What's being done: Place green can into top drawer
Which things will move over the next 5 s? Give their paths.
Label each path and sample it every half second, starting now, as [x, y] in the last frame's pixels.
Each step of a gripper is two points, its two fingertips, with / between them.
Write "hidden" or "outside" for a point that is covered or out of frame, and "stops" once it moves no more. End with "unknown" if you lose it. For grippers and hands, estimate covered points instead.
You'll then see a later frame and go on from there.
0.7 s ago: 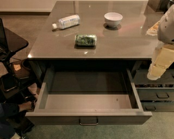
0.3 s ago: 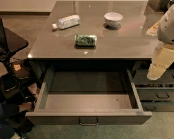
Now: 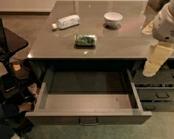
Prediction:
robot gripper with yellow fingers: [147, 75]/[143, 32] [130, 64]/[129, 30] [115, 58]/[117, 30] [103, 54]/[105, 30] [95, 52]/[97, 30] [91, 51]/[93, 31] [91, 50]/[93, 34] [92, 50]/[93, 37] [92, 50]/[94, 39] [93, 50]/[95, 39] [96, 49]/[98, 38]

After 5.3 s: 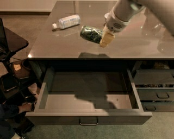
green can: [93, 35] [92, 31] [100, 37] [100, 47] [102, 53] [105, 61] [105, 78] [102, 83] [100, 84] [101, 91] [101, 93]
robot gripper with yellow fingers: [102, 46]/[105, 33] [101, 47]/[106, 30] [108, 56]/[114, 37] [107, 63]/[112, 46] [108, 68]/[114, 52] [110, 75]/[115, 60] [110, 91]/[114, 76] [107, 94]/[111, 80] [106, 95]/[110, 81] [106, 100]/[110, 87] [106, 102]/[109, 89]

